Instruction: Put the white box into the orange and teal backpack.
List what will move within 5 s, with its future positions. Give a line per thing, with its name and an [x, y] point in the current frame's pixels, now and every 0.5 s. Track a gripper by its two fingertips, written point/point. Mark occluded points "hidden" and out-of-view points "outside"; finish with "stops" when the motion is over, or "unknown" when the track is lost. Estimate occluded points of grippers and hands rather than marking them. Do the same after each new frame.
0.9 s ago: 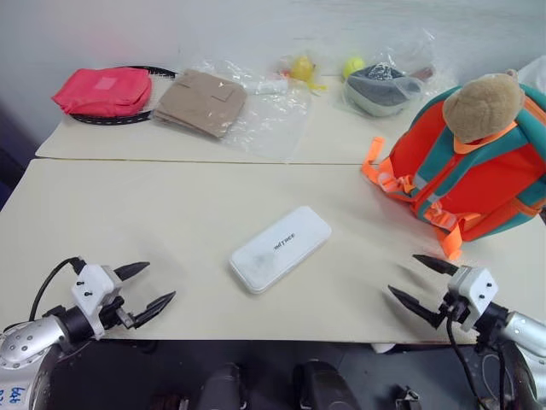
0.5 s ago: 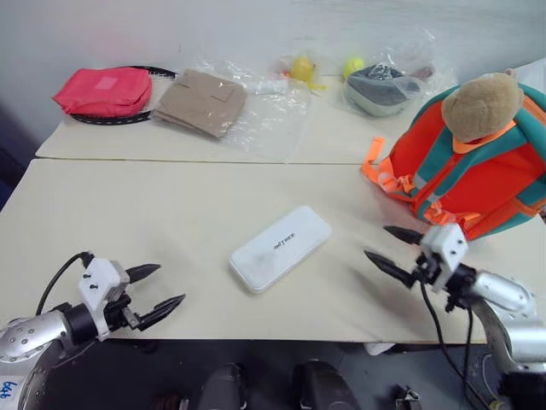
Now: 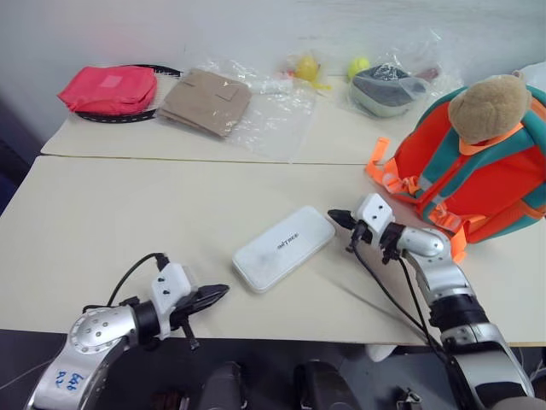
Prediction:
white box: [281, 249] [285, 253] [287, 264] [287, 264] [280, 262] [278, 261] [251, 248] [200, 206] [170, 166] [205, 177] hidden
orange and teal backpack: [474, 167] [474, 167] [474, 167] [474, 167] [474, 167] [474, 167] [474, 167] [437, 166] [382, 182] [356, 195] [361, 194]
tan plush keychain: [485, 108] [485, 108] [485, 108] [485, 108] [485, 108] [485, 108] [485, 108] [417, 111] [343, 136] [324, 161] [313, 153]
left gripper: [227, 286]/[229, 289] [235, 272]/[237, 276] [229, 256]/[229, 260] [208, 265]/[213, 261] [250, 262]/[256, 258] [255, 263]/[260, 258] [231, 253]/[235, 252] [184, 222]/[185, 219] [156, 190]/[156, 184] [205, 196]/[207, 194] [293, 185]/[296, 192]
right gripper: [328, 211]/[328, 214] [331, 231]/[330, 234] [341, 261]/[340, 264] [351, 262]/[350, 265] [334, 254]/[334, 258] [369, 254]/[362, 265] [448, 196]/[415, 215] [389, 193]/[368, 202] [340, 225]/[332, 225] [347, 242]/[341, 242] [342, 244]/[335, 244]

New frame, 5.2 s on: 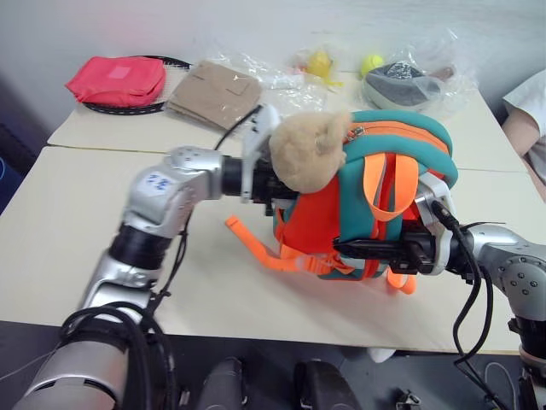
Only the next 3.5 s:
orange and teal backpack: [363, 194] [355, 196] [362, 193] [358, 194] [354, 197] [351, 196] [349, 189] [347, 186]
tan plush keychain: [309, 150] [293, 158] [294, 137] [280, 159] [258, 186] [252, 202] [245, 211] [236, 220]
left gripper: [328, 181]/[331, 191] [314, 173]/[317, 203] [271, 126]/[287, 177] [266, 147]/[279, 181] [251, 181]/[256, 193] [245, 200]/[251, 210] [237, 210]/[243, 218] [229, 219]/[235, 226]
right gripper: [340, 244]/[333, 245] [335, 243]/[329, 243] [336, 238]/[330, 238] [336, 236]/[330, 236] [337, 234]/[331, 233] [337, 228]/[331, 227] [338, 220]/[332, 219] [338, 215]/[332, 214]

